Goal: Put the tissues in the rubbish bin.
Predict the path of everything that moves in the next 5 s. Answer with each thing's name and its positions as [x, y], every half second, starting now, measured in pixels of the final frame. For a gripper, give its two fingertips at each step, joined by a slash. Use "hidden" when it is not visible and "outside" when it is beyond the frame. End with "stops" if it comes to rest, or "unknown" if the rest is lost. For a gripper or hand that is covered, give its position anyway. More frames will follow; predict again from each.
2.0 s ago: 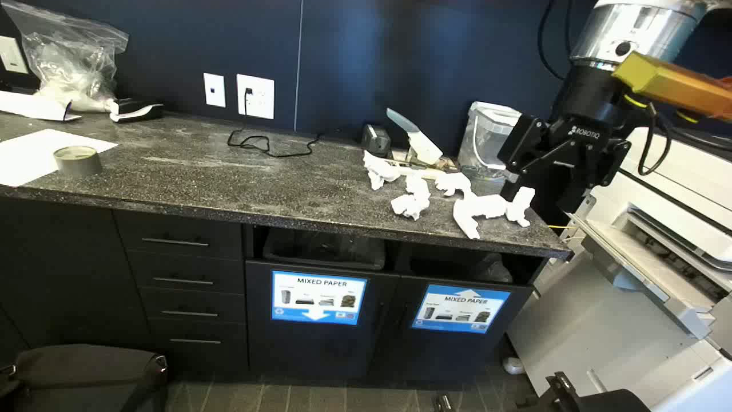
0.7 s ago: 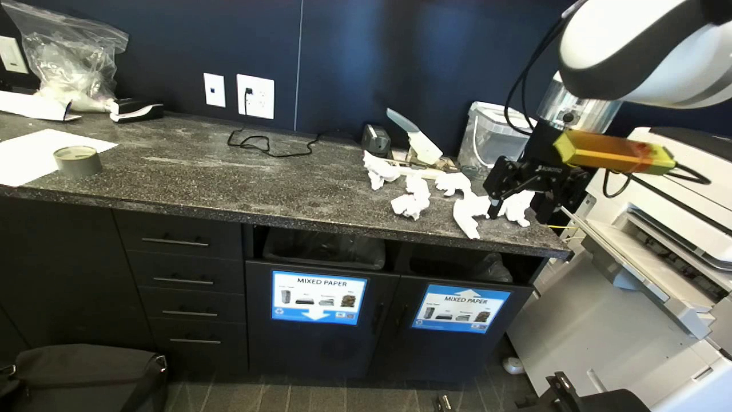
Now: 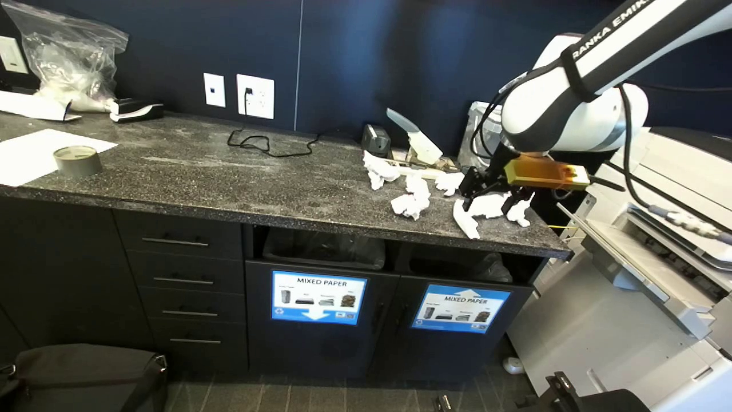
long crumpled white tissue: [477, 212] [477, 212] [477, 212] [475, 212] [468, 211] [461, 211] [462, 220] [464, 231] [465, 243] [458, 265] [452, 286]
gripper: [502, 210]/[466, 208] [487, 211]/[455, 210] [483, 215]/[454, 215] [484, 221]/[456, 221] [475, 223]/[457, 223] [461, 223]/[457, 223] [462, 232]/[458, 233] [465, 239]/[460, 240] [480, 265]/[475, 266] [481, 309]/[476, 310] [460, 333]/[455, 334]

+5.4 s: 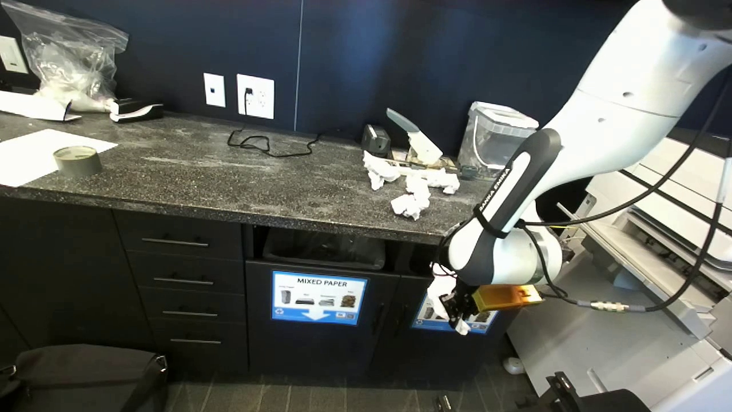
long crumpled white tissue: [447, 303] [450, 290] [456, 279] hidden hidden hidden hidden hidden hidden hidden hidden
gripper: [456, 324]/[451, 325] [456, 304]/[451, 304] [458, 287]/[454, 287] [455, 270]/[451, 270] [448, 271]/[444, 271] [451, 266]/[447, 266] [452, 266]/[444, 266] [458, 265]/[437, 266] [459, 269]/[434, 271] [459, 268]/[435, 274] [461, 262]/[436, 271]

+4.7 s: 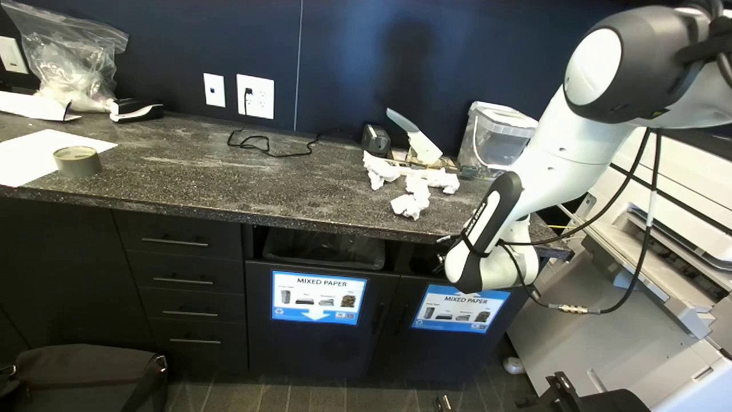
small crumpled white tissue: [409, 205] [409, 205] [409, 205] [409, 205] [409, 205] [409, 205] [410, 205] [413, 205] [418, 205] [420, 205] [424, 213]
gripper: [459, 263]/[434, 270] [463, 256]/[439, 267] [463, 216]/[438, 225] [463, 199]/[433, 200] [451, 200]/[419, 194] [433, 197]/[403, 188] [425, 210]/[396, 202] [428, 218]/[399, 210] [423, 216]/[409, 212] [417, 216]/[414, 215] [424, 222]/[420, 222]

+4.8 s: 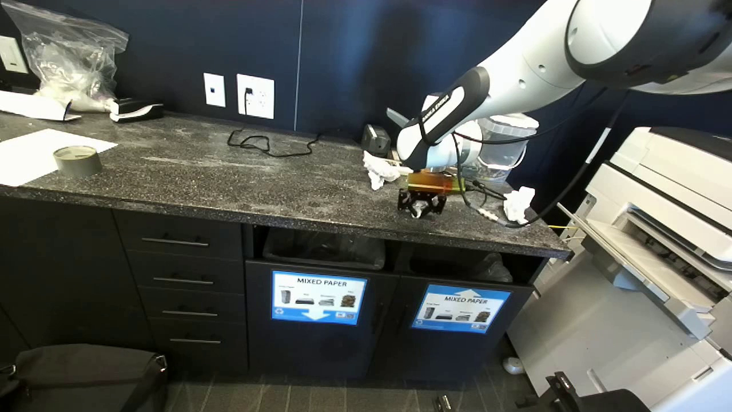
small crumpled white tissue: [420, 207] [429, 222] [439, 237] [448, 261] [451, 279] hidden hidden hidden hidden hidden hidden
gripper: [420, 219]/[416, 219] [430, 229]/[425, 229] [443, 248]/[439, 249] [456, 277]/[452, 277] [457, 301]/[452, 301] [450, 302]/[446, 302] [447, 288]/[443, 287] [446, 275]/[442, 275] [443, 270]/[438, 269] [440, 272]/[431, 270] [447, 271]/[425, 268]

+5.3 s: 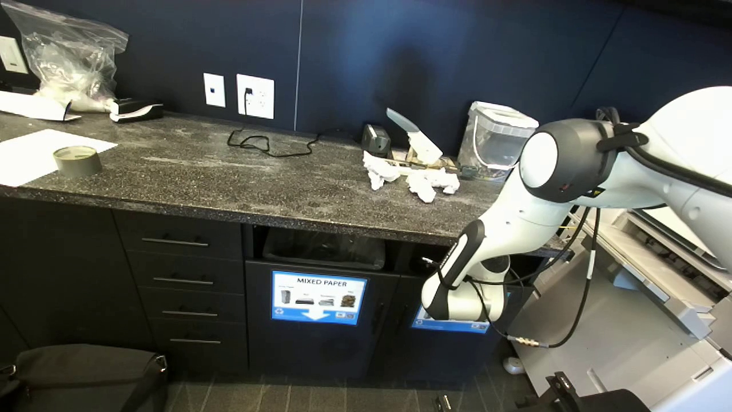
gripper: [449, 269]/[424, 266] [448, 265]/[421, 264] [458, 274]/[429, 276] [470, 245]/[440, 250] [462, 184]/[432, 189] [428, 144]/[402, 150] [410, 137]/[392, 151] [399, 140]/[388, 159] [384, 148]/[377, 168] [380, 156]/[376, 177] [379, 163]/[376, 178]

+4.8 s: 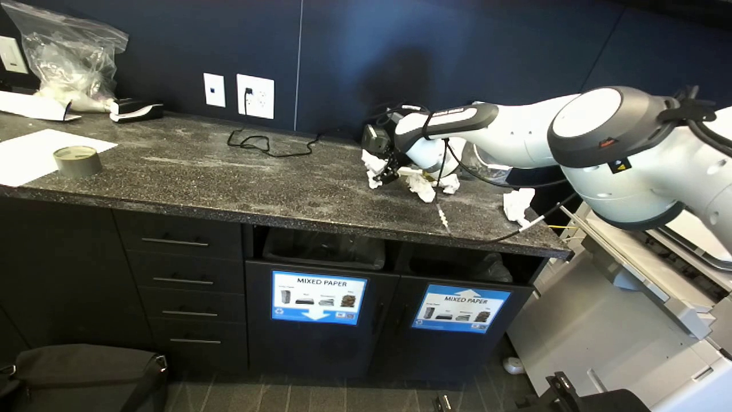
crumpled white tissue: [379, 171] [379, 169] [377, 172] [376, 174] [384, 182] [414, 202] [439, 227] [456, 259] [469, 286] [461, 284] [454, 272]
gripper: [380, 159]/[377, 179] [376, 167]/[375, 175] [375, 175]/[375, 176] [371, 178]/[371, 179] [379, 183]/[378, 184] [399, 201]/[398, 202] [447, 233]/[446, 233] [467, 268]/[466, 269] [463, 281]/[462, 281] [456, 276]/[454, 276] [443, 263]/[441, 263]

